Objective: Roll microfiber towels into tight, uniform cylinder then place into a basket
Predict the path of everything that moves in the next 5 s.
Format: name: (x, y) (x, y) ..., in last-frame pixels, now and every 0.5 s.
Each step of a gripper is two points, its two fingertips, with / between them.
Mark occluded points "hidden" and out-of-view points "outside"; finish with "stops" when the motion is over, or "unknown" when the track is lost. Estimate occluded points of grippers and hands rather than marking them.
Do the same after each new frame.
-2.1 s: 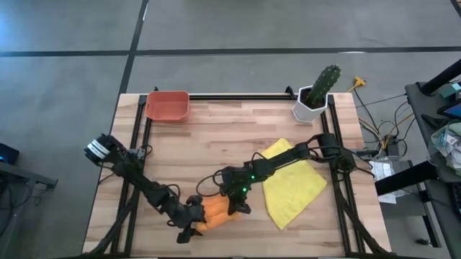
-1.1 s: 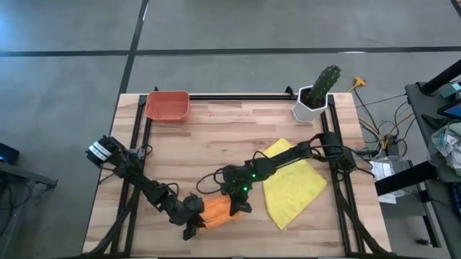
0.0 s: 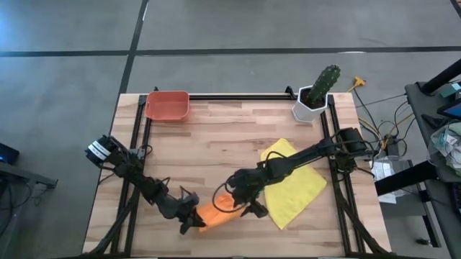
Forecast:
orange microfiber towel: (218, 212) (217, 211) (214, 208) (214, 209) (217, 215) (219, 221) (220, 222) (219, 220) stops
robot's left gripper: (206, 226)/(206, 226) (204, 224)/(204, 224) (203, 224)/(203, 224) (203, 225)/(203, 225) (198, 232)/(198, 232) (193, 237)/(193, 239) (194, 240)/(193, 242) (206, 221)/(206, 225) (217, 225)/(217, 228) stops
robot's right gripper: (240, 216)/(234, 208) (238, 219)/(232, 210) (227, 211)/(223, 202) (228, 212)/(224, 203) (232, 219)/(231, 218) (238, 223)/(238, 223) (237, 224)/(237, 224) (234, 218)/(234, 217) (233, 216)/(233, 216) (235, 221)/(235, 220) (242, 221)/(241, 216)

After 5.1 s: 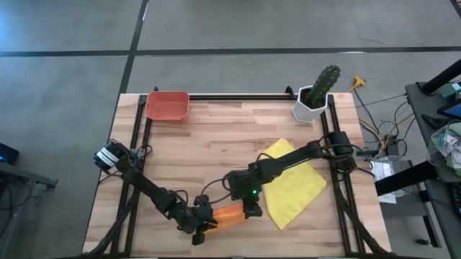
orange microfiber towel: (222, 218) (220, 220) (219, 226) (219, 225) (218, 224) (218, 221) (218, 219) (218, 213) (219, 208) (223, 205) (229, 204)
robot's left gripper: (215, 224)/(215, 228) (214, 226)/(214, 229) (213, 233)/(213, 234) (215, 227)/(215, 227) (216, 228)/(216, 228) (215, 228)/(215, 228) (206, 222)/(206, 224) (204, 210)/(202, 214) (210, 201)/(204, 214) (220, 197)/(215, 212) (224, 194)/(221, 208)
robot's right gripper: (246, 219)/(244, 214) (241, 216)/(236, 209) (240, 225)/(234, 219) (234, 231)/(228, 226) (233, 228)/(226, 222) (232, 225)/(229, 221) (232, 220)/(232, 220) (230, 211)/(230, 210) stops

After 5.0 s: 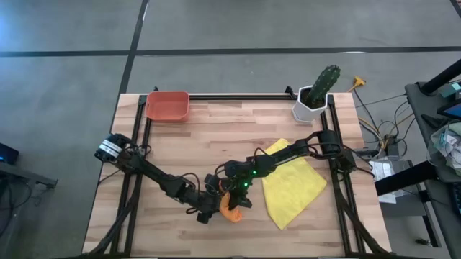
orange microfiber towel: (229, 204) (229, 201) (215, 190) (202, 162) (190, 118) (179, 102) (176, 107) (172, 111) (171, 114) stops
robot's left gripper: (224, 194)/(221, 208) (218, 200)/(218, 201) (207, 194)/(207, 194) (193, 159)/(193, 159) (179, 110)/(179, 110) (167, 92)/(167, 92) (165, 103)/(165, 103) (165, 115)/(165, 115) (164, 119)/(165, 119) (164, 114)/(165, 115) (165, 119)/(167, 122)
robot's right gripper: (229, 209)/(229, 209) (234, 208)/(234, 208) (244, 204)/(243, 202) (246, 184)/(245, 182) (257, 179)/(257, 176) (264, 146)/(264, 143) (268, 137)/(269, 135) (268, 133)/(269, 131) stops

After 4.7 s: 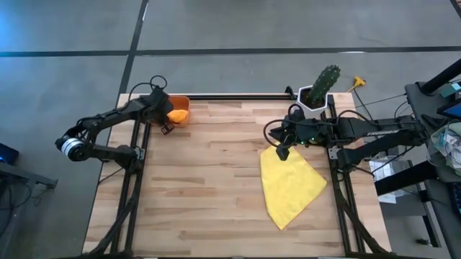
robot's left gripper: (164, 116)/(165, 118) (163, 117)/(167, 122) (165, 96)/(170, 101) (177, 105)/(179, 106) (177, 119)/(177, 119) (176, 113)/(176, 113) (175, 114)/(175, 114) (166, 114)/(166, 114) (161, 114)/(161, 114) (172, 110)/(172, 110) (189, 118)/(189, 118)
robot's right gripper: (268, 134)/(270, 131) (268, 134)/(270, 131) (269, 134)/(270, 132) (268, 135)/(269, 134) (269, 130)/(270, 128) (271, 129)/(272, 127) (271, 129)/(272, 127) (265, 127)/(267, 125) (220, 116)/(221, 115) (218, 112)/(218, 111) (232, 111)/(233, 111)

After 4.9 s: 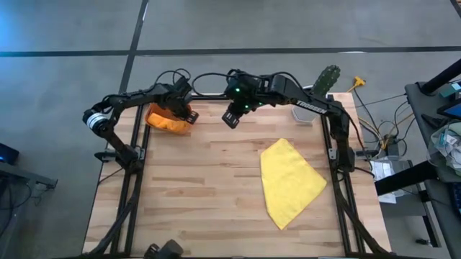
orange microfiber towel: (169, 124) (179, 125) (204, 134) (215, 136) (215, 137) (215, 136) (214, 136) (213, 136) (212, 135) (209, 132) (208, 131)
red plastic basket: (169, 117) (183, 120) (207, 127) (220, 131) (220, 130) (219, 130) (218, 129) (217, 129) (214, 127) (210, 125) (210, 124)
robot's left gripper: (186, 117)/(186, 117) (202, 124)/(202, 124) (227, 131)/(227, 131) (222, 115)/(222, 115) (207, 117)/(207, 117) (209, 120)/(209, 120) (204, 125)/(204, 125) (204, 126)/(204, 126) (202, 116)/(203, 117) (193, 113)/(193, 113) (197, 111)/(200, 115)
robot's right gripper: (228, 111)/(229, 110) (248, 99)/(248, 98) (272, 83)/(273, 82) (265, 96)/(266, 95) (231, 111)/(231, 110) (224, 131)/(224, 130) (225, 136)/(226, 135) (226, 134)/(227, 133) (233, 120)/(234, 119) (243, 127)/(244, 127) (257, 141)/(258, 141)

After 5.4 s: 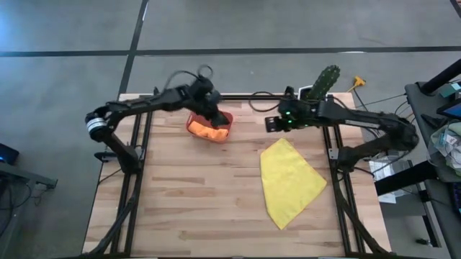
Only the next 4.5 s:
orange microfiber towel: (208, 131) (208, 131) (204, 124) (187, 112) (175, 113) (170, 112) (166, 111) (166, 111) (167, 111) (171, 110)
red plastic basket: (210, 124) (210, 124) (206, 118) (187, 105) (176, 106) (172, 106) (169, 106) (169, 106) (169, 106) (171, 103)
robot's left gripper: (226, 118)/(229, 121) (216, 117)/(218, 119) (201, 108)/(203, 109) (176, 99)/(177, 100) (165, 98)/(167, 99) (161, 96)/(162, 97) (164, 93)/(166, 94) (173, 97)/(174, 98) (186, 101)/(187, 102) (187, 93)/(189, 94)
robot's right gripper: (270, 126)/(271, 126) (280, 130)/(281, 130) (284, 133)/(285, 132) (284, 131)/(284, 131) (284, 125)/(285, 125) stops

